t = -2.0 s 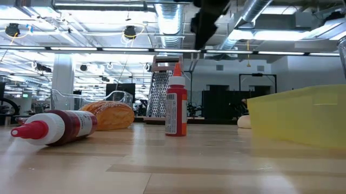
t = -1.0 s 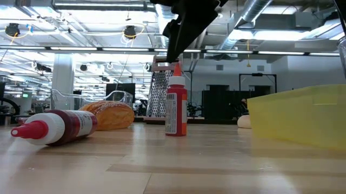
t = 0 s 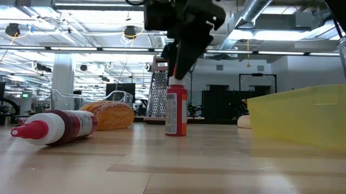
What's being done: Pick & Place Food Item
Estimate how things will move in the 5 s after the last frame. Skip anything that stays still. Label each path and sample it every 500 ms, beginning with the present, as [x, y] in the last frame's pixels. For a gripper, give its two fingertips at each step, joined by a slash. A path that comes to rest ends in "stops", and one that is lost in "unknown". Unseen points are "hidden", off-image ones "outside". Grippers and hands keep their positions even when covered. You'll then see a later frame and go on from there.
squeeze bottle with orange label: [176, 105] [176, 105] [176, 105] [177, 105] [180, 105] [200, 72] [227, 37] hidden hidden hidden hidden
robot's right gripper: [178, 79]/[171, 86] [175, 80]/[169, 87] [178, 81]/[171, 87] [176, 81]/[172, 85] [181, 92]/[178, 94] [196, 67]/[192, 69] [232, 9]/[228, 15] outside outside outside outside

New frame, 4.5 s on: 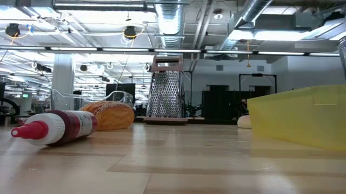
robot's left gripper: outside outside outside outside outside outside outside [102, 27]/[94, 19] [78, 67]/[47, 72] [63, 103]/[8, 123] [71, 124]/[23, 144]

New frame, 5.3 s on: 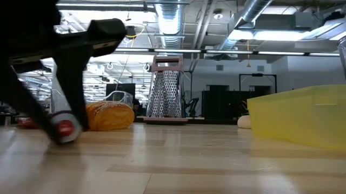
dark red squeeze bottle: [65, 127] [143, 122] [169, 127] [168, 127] [168, 127] [167, 127] [168, 115] [170, 57] [176, 33] [189, 63] [196, 78]
robot's left gripper: [91, 131]/[74, 140] [185, 61]/[185, 61] [172, 31]/[169, 31] [221, 90]/[211, 98] [209, 116]/[201, 124] [199, 127]/[191, 133] [206, 135]/[202, 139] [237, 47]/[237, 43] [160, 7]/outside [199, 27]/[200, 18] [212, 49]/[214, 40]

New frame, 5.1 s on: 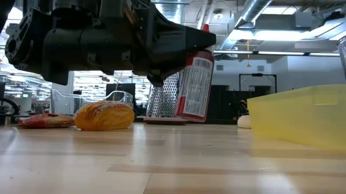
dark red squeeze bottle: [196, 79] [194, 103] [190, 103] [186, 102] [182, 102] [182, 102] [182, 102] [182, 102] [181, 102] [182, 102] [196, 88]
robot's left gripper: [212, 50]/[214, 41] [211, 76]/[214, 70] [210, 80]/[213, 71] [202, 69]/[205, 58] outside outside outside outside outside stops
robot's right gripper: outside outside outside outside outside [204, 13]/[199, 34] [202, 45]/[196, 60] [190, 73]/[183, 82] [178, 67]/[173, 77] [182, 79]/[176, 87] [182, 80]/[178, 84]

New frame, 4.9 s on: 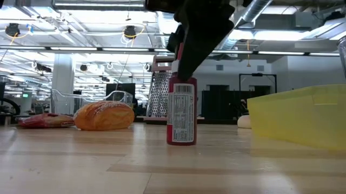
dark red squeeze bottle: [182, 102] [253, 32] hidden hidden hidden hidden hidden hidden hidden hidden hidden
robot's right gripper: [181, 81]/[176, 85] [230, 14]/[222, 22] outside outside outside outside outside outside outside [270, 15]/[275, 22] [236, 55]/[244, 57]

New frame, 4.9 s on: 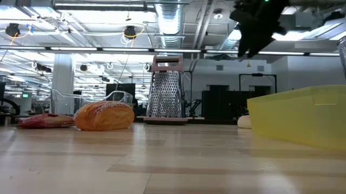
pale beige bread roll: [250, 122] [250, 122] [250, 122] [250, 122] [250, 122] [250, 121] [250, 119] [249, 117] [244, 92] [234, 46] [217, 28]
robot's left gripper: outside outside outside outside outside outside outside outside outside outside [190, 14]/outside
robot's right gripper: [243, 55]/[252, 55] [237, 64]/[245, 68] [246, 85]/[254, 87] [249, 91]/[259, 92] [251, 103]/[261, 104] [252, 110]/[262, 111] [252, 118]/[261, 119] [253, 118]/[258, 119] [246, 97]/[249, 98] [237, 49]/[239, 51] [218, 22]/[219, 22]

